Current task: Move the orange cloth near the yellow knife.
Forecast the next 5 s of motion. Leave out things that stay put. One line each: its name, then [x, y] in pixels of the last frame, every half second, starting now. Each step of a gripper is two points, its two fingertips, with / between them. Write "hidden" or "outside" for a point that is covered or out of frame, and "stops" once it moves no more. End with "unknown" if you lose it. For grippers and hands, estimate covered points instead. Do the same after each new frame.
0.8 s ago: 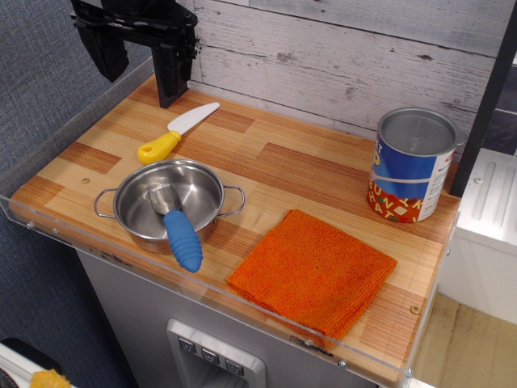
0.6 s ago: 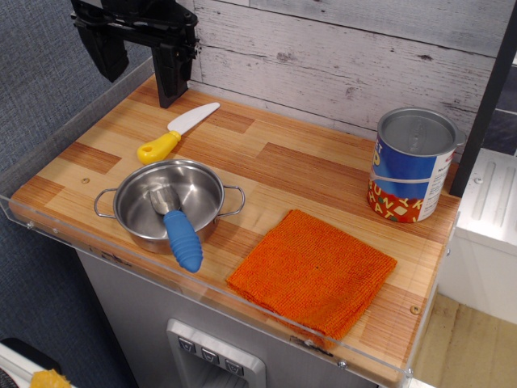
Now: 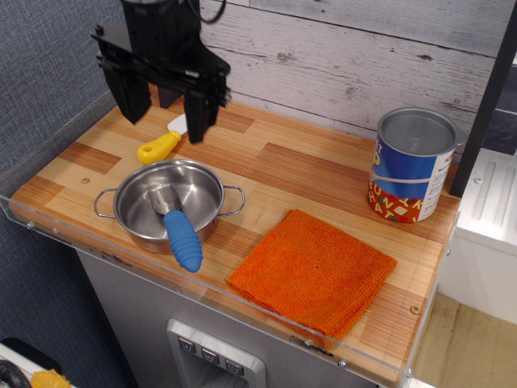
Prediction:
orange cloth: [312, 275] [312, 275] [312, 275] [306, 270] [300, 260] [293, 244] [285, 227] [283, 195] [269, 165] [264, 150] [262, 145]
black robot gripper: [134, 123]/[195, 143] [217, 193]/[258, 216] [293, 263]/[306, 268] [295, 273]/[307, 278] [294, 272]/[305, 275] [290, 252]/[301, 254] [285, 233]/[297, 234] [284, 201]/[295, 201] [271, 172]/[281, 171] [266, 156]/[276, 155] [263, 145]/[275, 144]

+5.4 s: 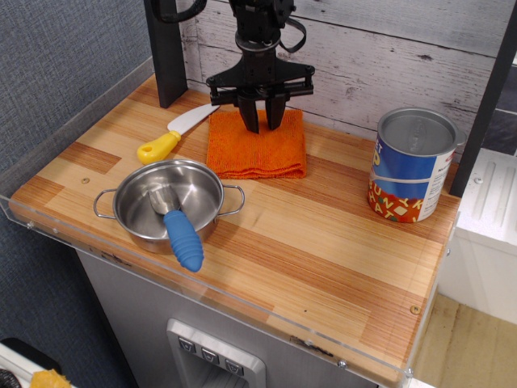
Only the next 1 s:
black robot gripper: [255, 133]/[272, 130] [238, 117]/[286, 110] [241, 99]/[302, 93]

